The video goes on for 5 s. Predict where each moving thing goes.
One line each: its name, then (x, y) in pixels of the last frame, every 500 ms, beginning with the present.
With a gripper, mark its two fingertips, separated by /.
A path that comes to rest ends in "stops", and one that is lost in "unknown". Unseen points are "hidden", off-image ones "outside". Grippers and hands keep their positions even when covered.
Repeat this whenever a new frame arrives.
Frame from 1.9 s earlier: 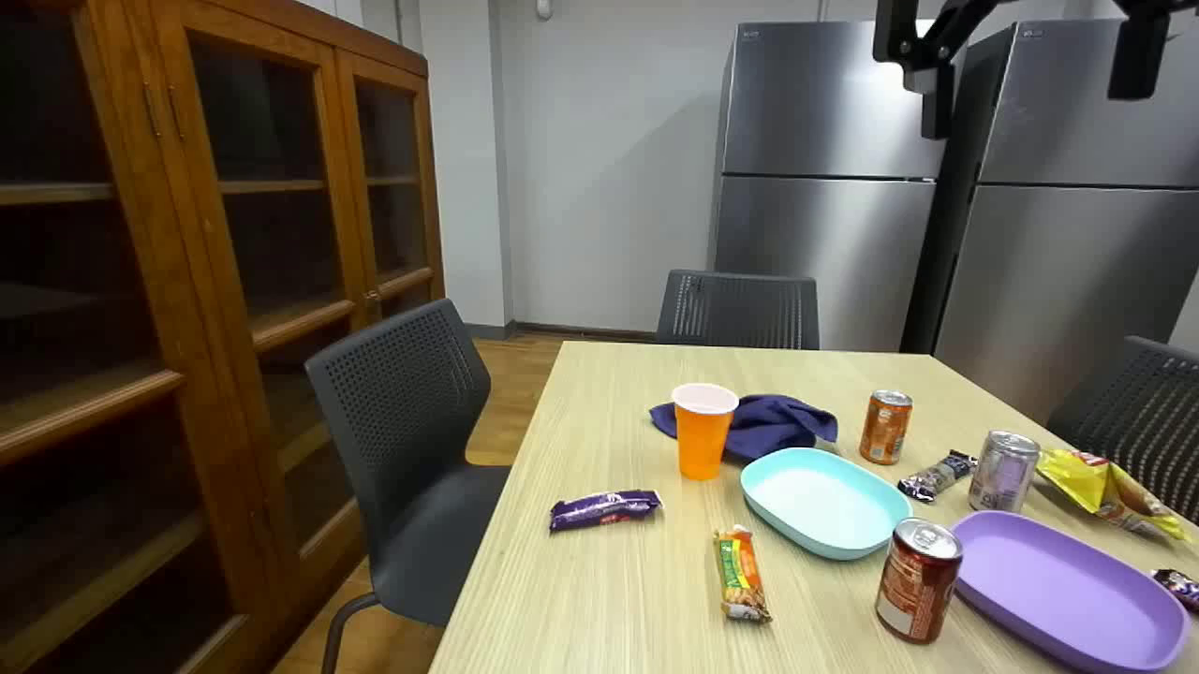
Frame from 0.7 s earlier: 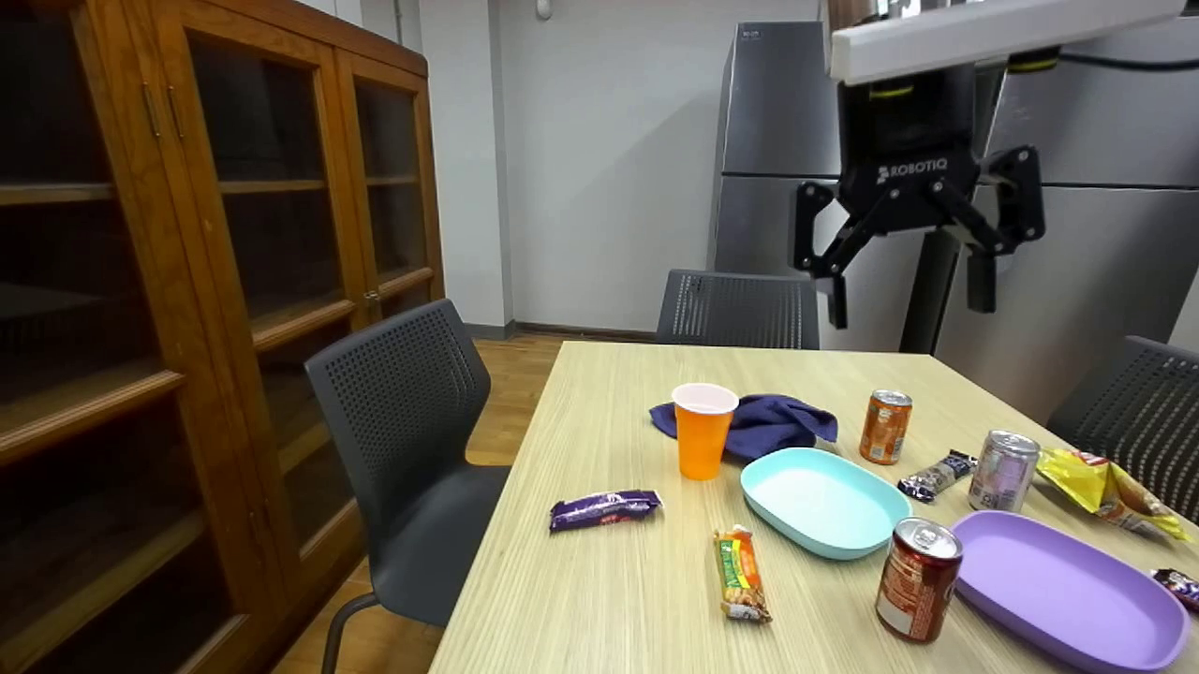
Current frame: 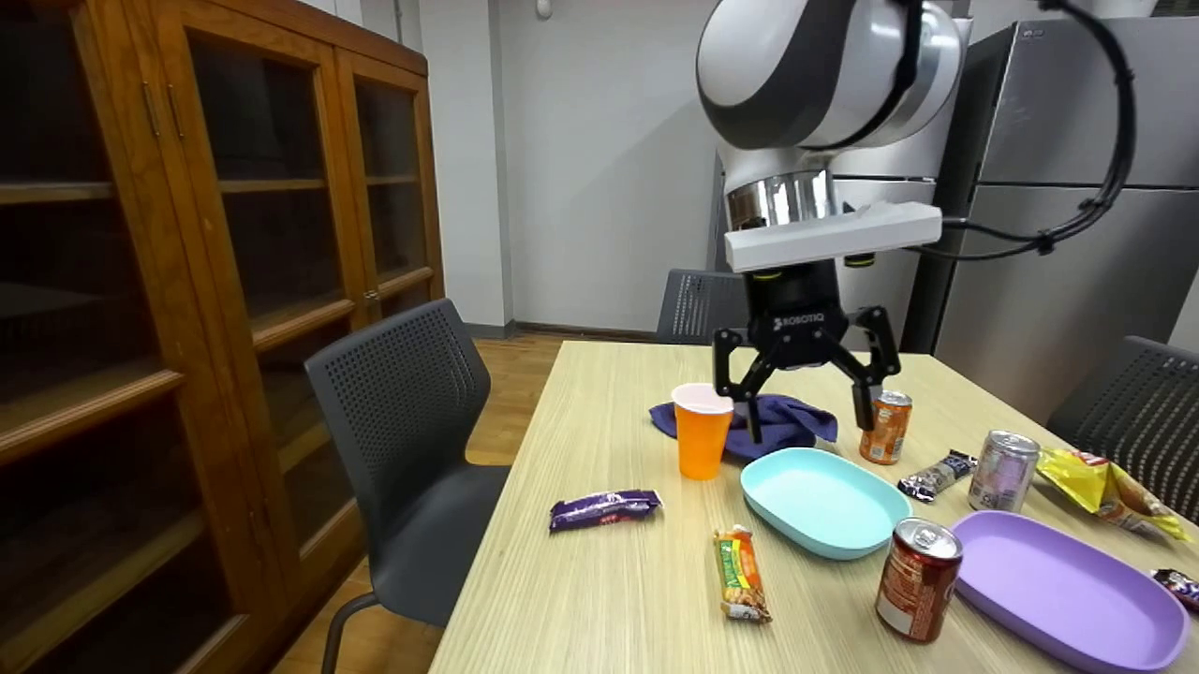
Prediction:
gripper: (863, 426)/(764, 440) (809, 442)/(719, 458) (810, 441)/(719, 456) (810, 441)/(719, 456) (810, 441)/(719, 456) (802, 448)/(714, 462) (779, 478)/(699, 490) (777, 533)/(698, 548) (774, 563)/(697, 580) (771, 568)/(695, 582) (767, 576)/(707, 585)

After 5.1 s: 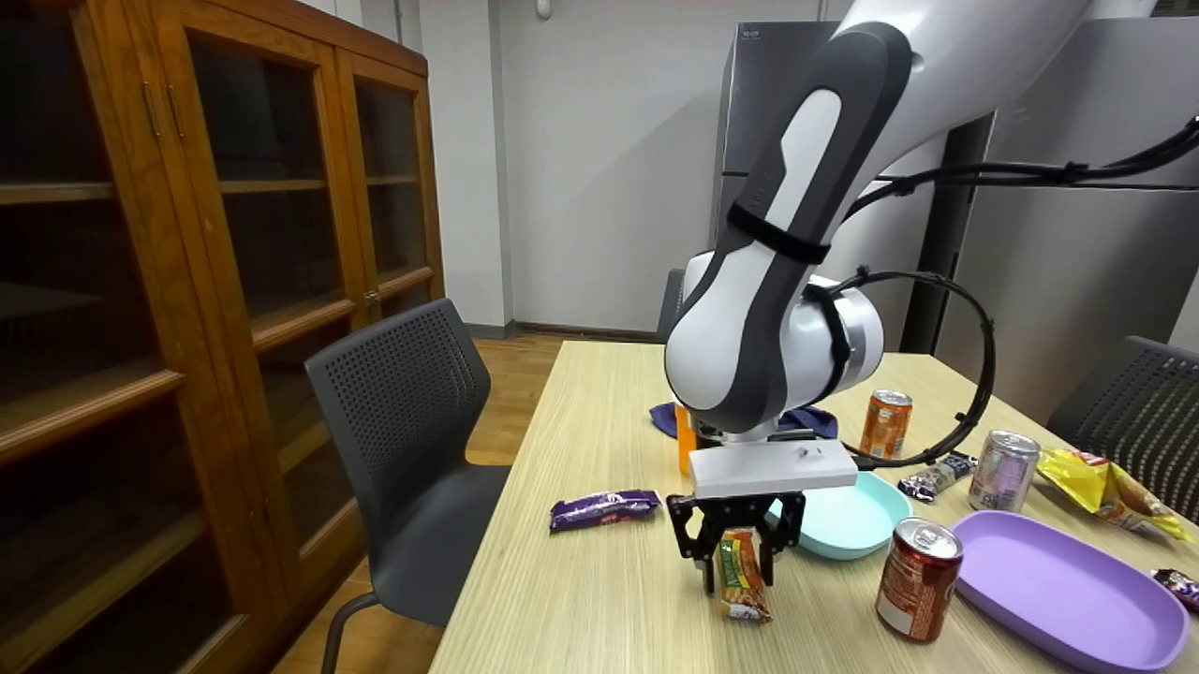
orange and green snack bar: (740, 573) (742, 573) (748, 541) (763, 512) (781, 488) (802, 472) (846, 467) (925, 474) (999, 490) (1039, 505) (1042, 520)
gripper: (764, 578)/(710, 586) (755, 582)/(720, 587) (757, 551)/(721, 555) (774, 516)/(738, 519) (796, 496)/(758, 497) (813, 482)/(775, 481) (861, 475)/(820, 470) (945, 483)/(898, 476) (1029, 506)/(977, 495) (1074, 515)/(1020, 501) (1085, 537)/(1033, 522)

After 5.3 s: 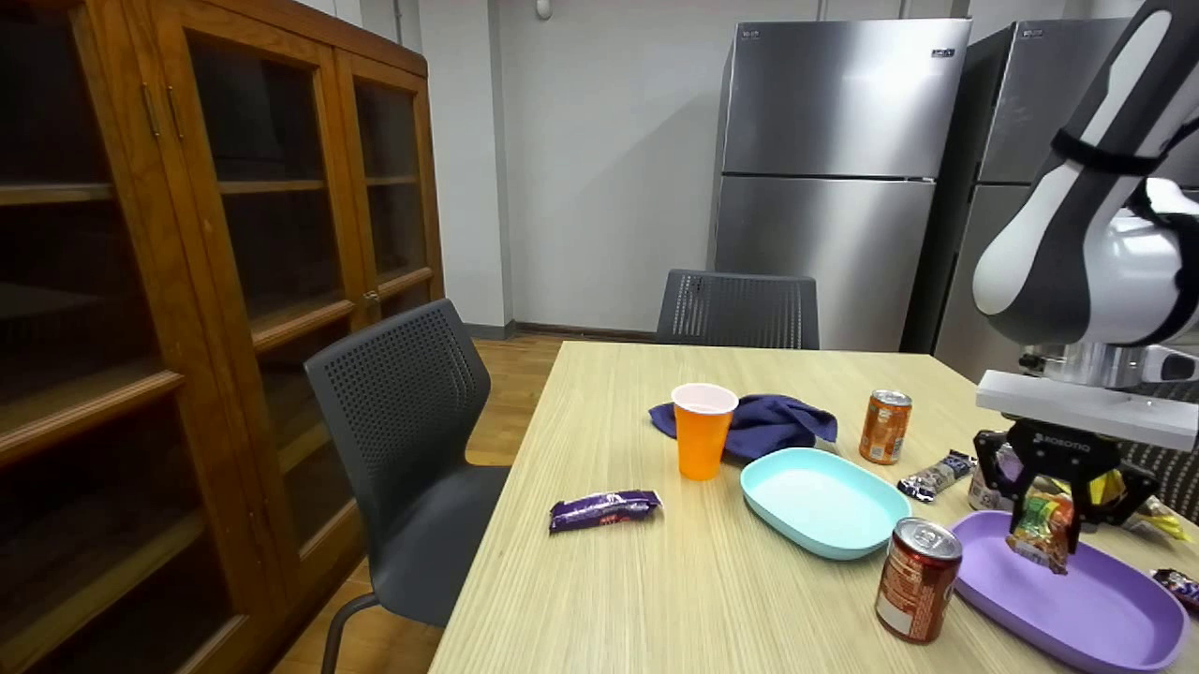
orange and green snack bar: (1043, 530) (1026, 542) (1008, 555) stops
gripper: (1068, 548)/(1019, 533) (1039, 564)/(992, 549) (1048, 534)/(956, 506) (1057, 510)/(954, 487) (1038, 517)/(936, 505) (978, 515)/(883, 509) (983, 516)/(887, 510) (983, 516)/(887, 510) (978, 515)/(884, 509) (957, 521)/(867, 519) (957, 543)/(867, 544)

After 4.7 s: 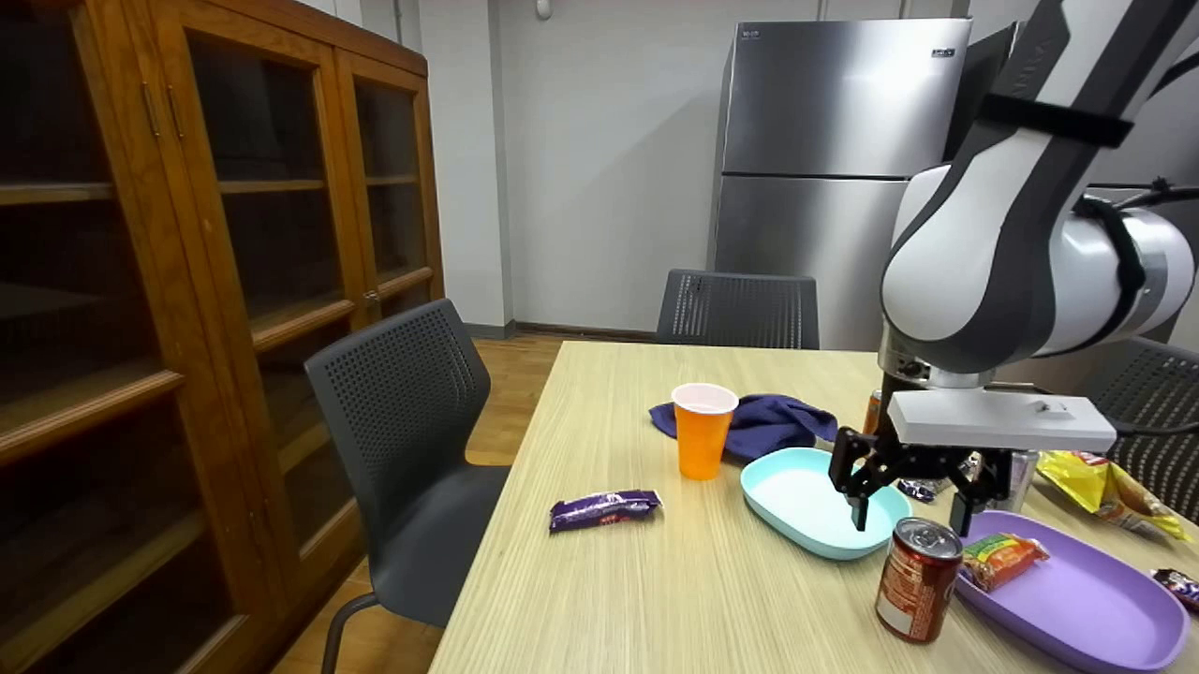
red soda can: (918, 580) (918, 580) (918, 580) (916, 581) (917, 575) (897, 525) (859, 473) (835, 450) (828, 463) (824, 494) (825, 495)
gripper: (952, 528)/(862, 527) (961, 547)/(870, 548) (964, 549)/(875, 551) (952, 558)/(891, 559) (954, 556)/(893, 557) (932, 506)/(873, 504) (891, 452)/(838, 447) (866, 435)/(816, 432) (856, 449)/(808, 449) (853, 479)/(805, 481) (855, 478)/(807, 479)

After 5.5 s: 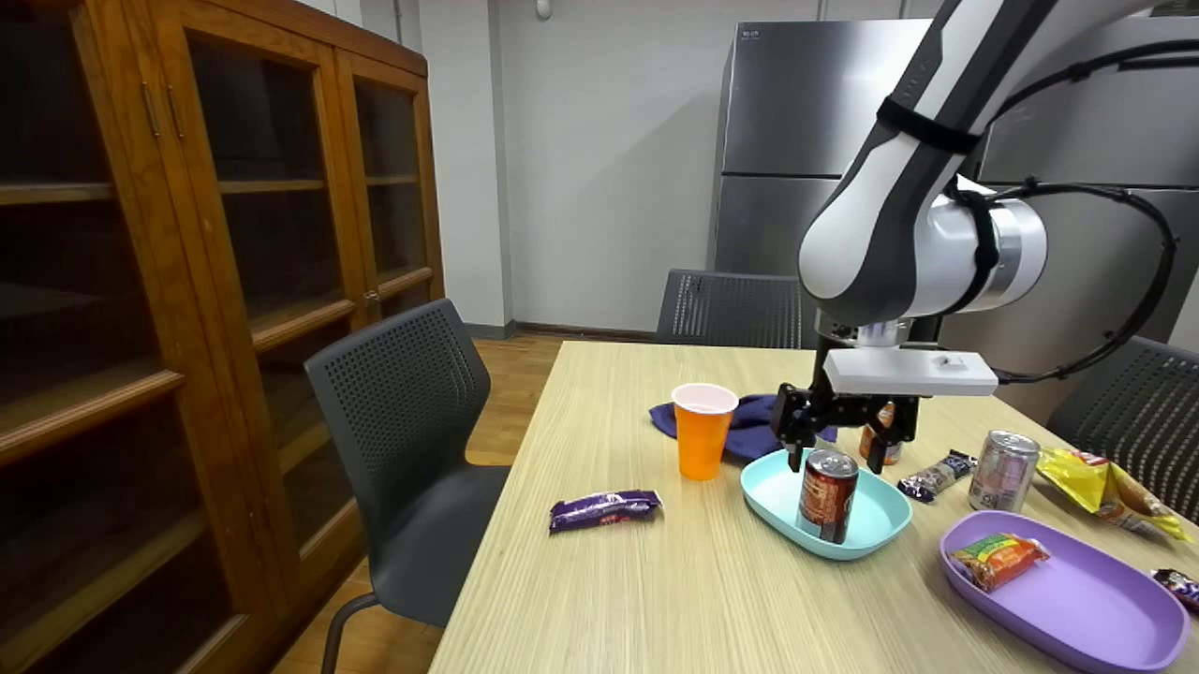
gripper: (869, 468)/(797, 470) (878, 433)/(804, 433) (938, 414)/(857, 404) (980, 413)/(895, 400) (980, 414)/(895, 400) (1007, 414)/(920, 396) (1045, 419)/(957, 397) (1045, 435)/(961, 412) (1051, 447)/(969, 423) (1053, 458)/(970, 435) (1055, 464)/(977, 443)

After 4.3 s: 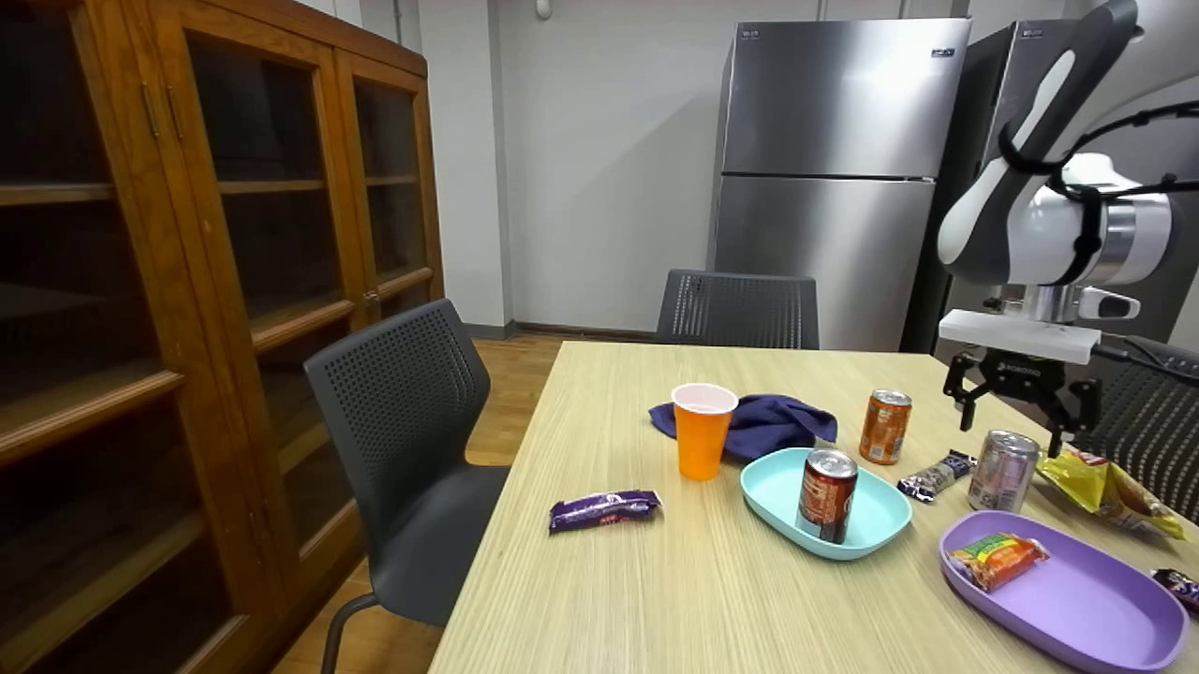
silver soda can: (1002, 474) (1002, 474) (1002, 473) (998, 450) (972, 428) (926, 428) (894, 437) (881, 453) (876, 471) (876, 481) (877, 483)
gripper: (1052, 454)/(970, 432) (1057, 465)/(974, 441) (1041, 464)/(986, 448) (1039, 441)/(984, 426) (1018, 411)/(964, 397) (961, 415)/(908, 402) (927, 423)/(875, 410) (916, 439)/(864, 427) (909, 456)/(856, 444) (908, 463)/(855, 450) (920, 446)/(842, 427)

